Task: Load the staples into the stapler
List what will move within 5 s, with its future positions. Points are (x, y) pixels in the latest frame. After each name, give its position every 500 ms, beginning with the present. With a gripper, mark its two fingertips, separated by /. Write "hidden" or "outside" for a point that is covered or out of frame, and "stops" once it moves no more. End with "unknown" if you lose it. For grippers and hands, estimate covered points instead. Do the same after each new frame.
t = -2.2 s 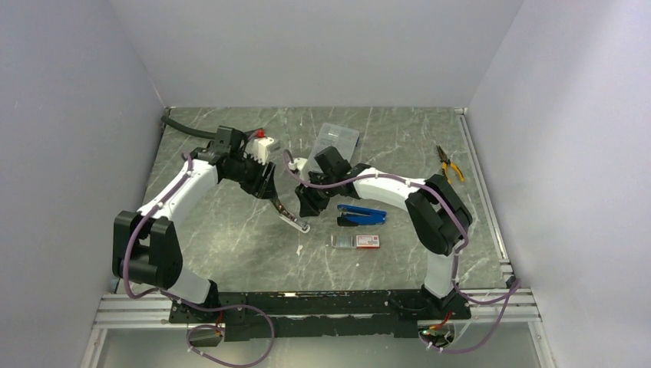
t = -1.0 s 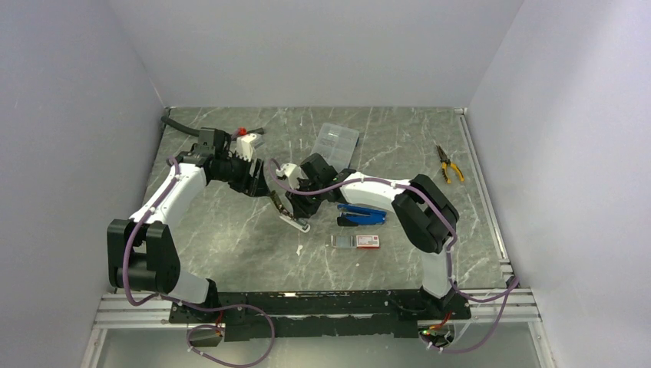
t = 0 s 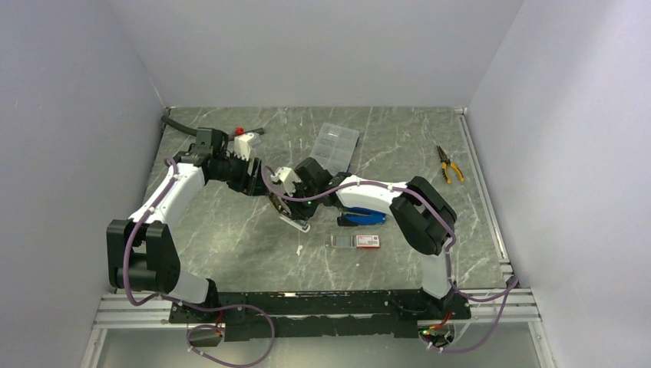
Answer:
robot's left gripper: (256, 187)/(269, 192) (261, 187)/(272, 193) (265, 188)/(272, 201) (270, 187)/(272, 207) (278, 190)/(275, 209) (276, 201)/(275, 209) (279, 207)/(277, 214) (276, 212)/(275, 218) (271, 216)/(271, 223) (269, 199)/(271, 208) (272, 200)/(274, 209)
robot's right gripper: (293, 218)/(295, 214) (293, 216)/(294, 214) (292, 214)/(293, 213) (293, 214)/(294, 212) (295, 211)/(297, 208) (298, 212)/(299, 209) (300, 212)/(303, 205) (301, 215)/(303, 208) (298, 215)/(300, 209) (300, 211)/(304, 205) (297, 201)/(301, 196)

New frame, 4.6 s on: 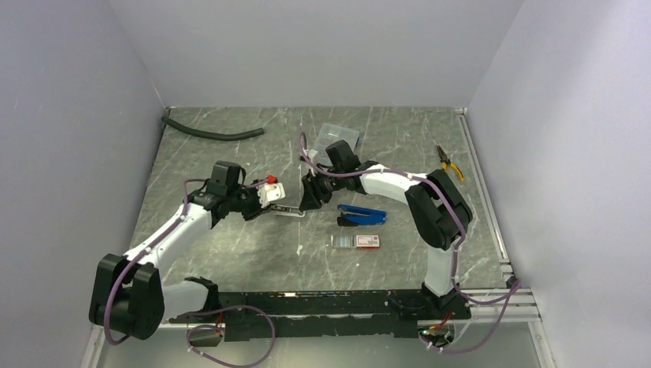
beige stapler: (286, 210) (292, 211) (293, 218) (292, 230) (291, 242) stops
robot's left gripper: (268, 201)/(270, 210) (273, 201)/(275, 210) (282, 202)/(283, 210) (282, 214)/(283, 219) (276, 223)/(277, 229) stops
robot's right gripper: (300, 209)/(304, 203) (296, 203)/(301, 197) (302, 204)/(305, 197) (310, 208)/(312, 201) (307, 227)/(308, 221) (298, 233)/(300, 227) (301, 235)/(303, 230) (298, 235)/(300, 229) (297, 238)/(298, 232) stops

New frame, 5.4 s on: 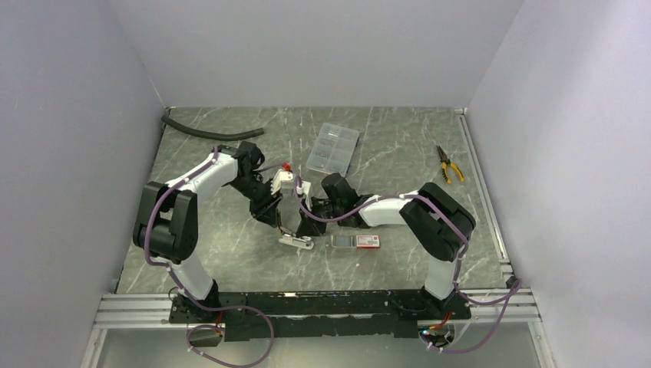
beige stapler: (294, 239) (296, 238) (293, 236) (287, 221) (276, 209) (271, 207) (270, 205) (274, 202) (280, 204) (284, 206) (286, 207)
robot's left gripper: (277, 220)/(278, 226) (277, 221)/(278, 227) (276, 221)/(277, 227) (268, 208)/(270, 216) (255, 195)/(257, 202) (251, 196)/(254, 203) (249, 197)/(252, 204) (253, 192)/(255, 199) (263, 194)/(265, 201) (270, 193)/(272, 201) (273, 195)/(276, 202)
robot's right gripper: (296, 234)/(297, 232) (301, 225)/(301, 223) (309, 211)/(310, 208) (325, 204)/(326, 199) (334, 199)/(336, 195) (337, 197)/(339, 191) (343, 202)/(346, 196) stops

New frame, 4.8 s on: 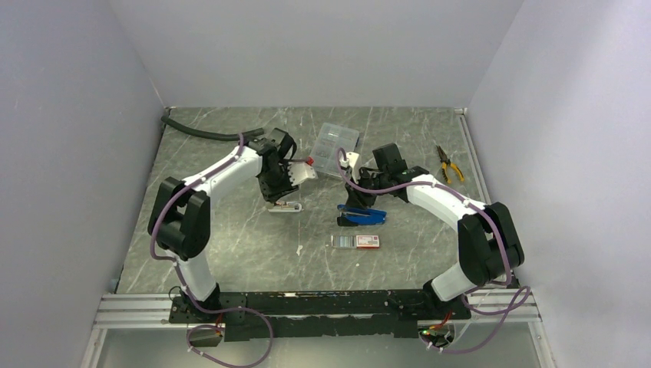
robot's right gripper: (346, 205)/(349, 199) (347, 206)/(349, 200) (339, 203)/(342, 197) (301, 204)/(305, 200) (298, 205)/(302, 201) (299, 206)/(301, 203) (299, 206)/(301, 204) stops

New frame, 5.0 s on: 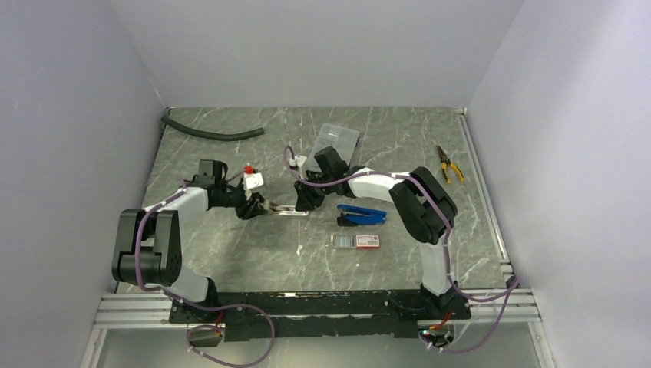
beige stapler: (287, 209) (288, 215) (290, 220) (290, 222) (290, 222) (291, 220) (297, 213) (308, 200) (310, 199) (310, 197) (301, 198)
robot's left gripper: (265, 202)/(268, 211) (264, 198)/(267, 209) (273, 198)/(274, 208) (281, 201)/(282, 214) (284, 206)/(282, 229) (284, 216)/(283, 228) (291, 206)/(291, 215) (302, 203)/(300, 209) stops
robot's right gripper: (295, 210)/(297, 207) (295, 210)/(297, 206) (298, 206)/(301, 202) (307, 203)/(311, 196) (315, 205)/(319, 196) (320, 204)/(324, 195) (320, 195)/(321, 180) (320, 199)/(321, 180) (316, 207)/(316, 191) (310, 210)/(311, 199) (309, 208)/(310, 204)

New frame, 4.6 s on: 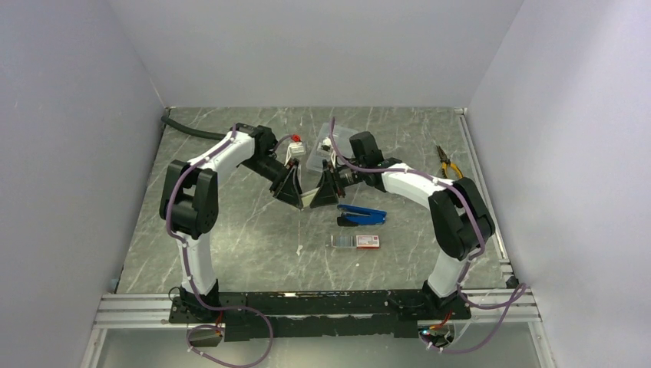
beige stapler: (310, 197) (297, 198) (287, 201) (282, 206) (281, 210) stops
robot's left gripper: (305, 202)/(303, 206) (302, 204)/(302, 208) (276, 211)/(277, 211) (275, 210)/(276, 209) (268, 210)/(275, 204) (262, 196)/(271, 211) (283, 204)/(286, 228) (283, 203)/(287, 228) (285, 203)/(289, 225) (275, 170)/(287, 194) (273, 196)/(283, 218)
robot's right gripper: (309, 205)/(310, 200) (309, 208)/(310, 202) (313, 202)/(320, 192) (321, 204)/(329, 191) (333, 209)/(341, 194) (346, 209)/(353, 189) (351, 217)/(359, 197) (352, 217)/(360, 197) (352, 216)/(361, 196) (355, 201)/(367, 179) (359, 204)/(371, 182)

